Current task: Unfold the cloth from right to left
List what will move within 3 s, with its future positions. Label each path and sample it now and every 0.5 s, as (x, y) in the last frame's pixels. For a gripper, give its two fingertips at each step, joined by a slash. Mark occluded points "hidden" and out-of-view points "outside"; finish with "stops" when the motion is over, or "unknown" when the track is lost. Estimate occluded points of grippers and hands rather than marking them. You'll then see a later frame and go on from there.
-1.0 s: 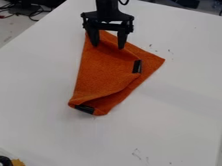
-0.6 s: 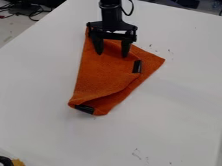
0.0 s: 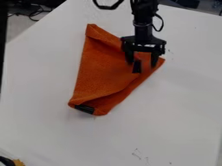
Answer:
orange cloth: (108, 71) (111, 70) (110, 69) (107, 69) (99, 71) (91, 73) (86, 75)
black robot gripper: (130, 65)/(153, 68) (134, 67)/(148, 69) (133, 63)/(142, 64) (124, 58)/(128, 59) (84, 59)/(88, 59) (44, 60)/(48, 59) (20, 60)/(24, 60)

